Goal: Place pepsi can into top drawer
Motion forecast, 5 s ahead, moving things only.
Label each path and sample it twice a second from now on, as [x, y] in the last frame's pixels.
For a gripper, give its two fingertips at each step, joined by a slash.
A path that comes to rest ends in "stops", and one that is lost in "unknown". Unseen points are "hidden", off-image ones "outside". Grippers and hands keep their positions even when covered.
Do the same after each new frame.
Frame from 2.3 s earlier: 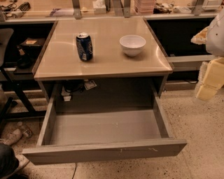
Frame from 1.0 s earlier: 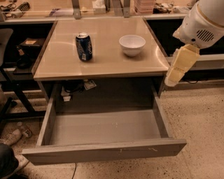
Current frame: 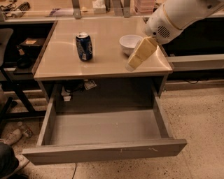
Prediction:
robot gripper with yellow fingers: [129, 69]/[143, 31] [123, 68]/[137, 32] [107, 67]/[121, 34] [101, 65]/[116, 33] [98, 66]/[112, 35] [88, 61]/[102, 33] [80, 57]/[93, 31] [76, 51]/[89, 28] [80, 51]/[93, 28] [79, 51]/[91, 29] [77, 50]/[89, 30]

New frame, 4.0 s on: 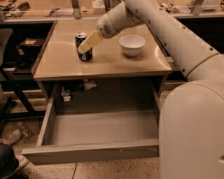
blue Pepsi can: [84, 47] [84, 47] [84, 47] [84, 47] [84, 47] [83, 48] [83, 48] [83, 48] [86, 49] [91, 54] [93, 61]
robot gripper with yellow fingers: [80, 51]/[93, 28] [79, 51]/[91, 29] [77, 50]/[89, 30] [75, 52]/[87, 33] [74, 53]/[84, 36] [74, 51]/[81, 39] [75, 49]/[81, 40] [76, 49]/[82, 40] [79, 49]/[85, 40] [83, 54]/[88, 44] [85, 62]/[90, 51]

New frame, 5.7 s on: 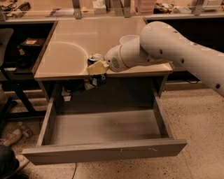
blue Pepsi can: [97, 70] [98, 80] [98, 90] [98, 93] [97, 100] [97, 105] [97, 109] [98, 112] [101, 115] [103, 115] [103, 115]
robot gripper with yellow fingers: [87, 70]/[93, 60] [87, 80]/[93, 70] [88, 90]/[93, 79] [87, 93]/[93, 82] [86, 100]/[92, 89] [86, 105]/[92, 95] [86, 108]/[93, 99] [88, 111]/[96, 102] [91, 114]/[99, 105] [93, 113]/[103, 105] [93, 113]/[104, 105]

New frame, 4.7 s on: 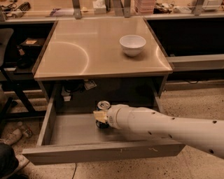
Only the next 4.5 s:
blue Pepsi can: [103, 115] [103, 114] [103, 114] [106, 114] [109, 113] [110, 114] [110, 115] [110, 115] [109, 116] [108, 116]
robot gripper with yellow fingers: [93, 113]/[104, 105] [93, 113]/[104, 105] [93, 113]/[104, 105] [96, 112]/[108, 105] [99, 111]/[112, 104] [100, 112]/[114, 105] [100, 112]/[114, 105] [99, 113]/[116, 105] [95, 115]/[120, 105] [91, 118]/[125, 105]

